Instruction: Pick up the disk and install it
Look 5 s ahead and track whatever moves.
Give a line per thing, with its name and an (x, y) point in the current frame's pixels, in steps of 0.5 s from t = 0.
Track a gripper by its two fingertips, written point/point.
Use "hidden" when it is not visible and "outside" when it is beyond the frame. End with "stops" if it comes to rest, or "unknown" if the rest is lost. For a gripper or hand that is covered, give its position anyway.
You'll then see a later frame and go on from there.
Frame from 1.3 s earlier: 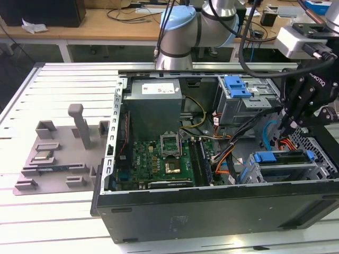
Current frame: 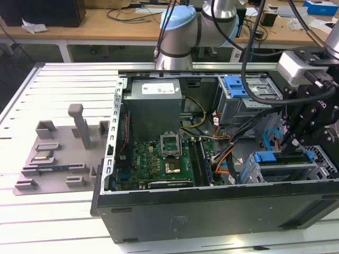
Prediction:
gripper: (284, 145)/(285, 147) (284, 146)/(285, 149) (283, 147)/(285, 149) (278, 147)/(279, 150) (276, 147)/(278, 149) (282, 146)/(284, 148) (283, 146)/(285, 149) (283, 148)/(285, 150) (282, 149)/(283, 152) (281, 147)/(285, 153) (287, 140)/(290, 144)

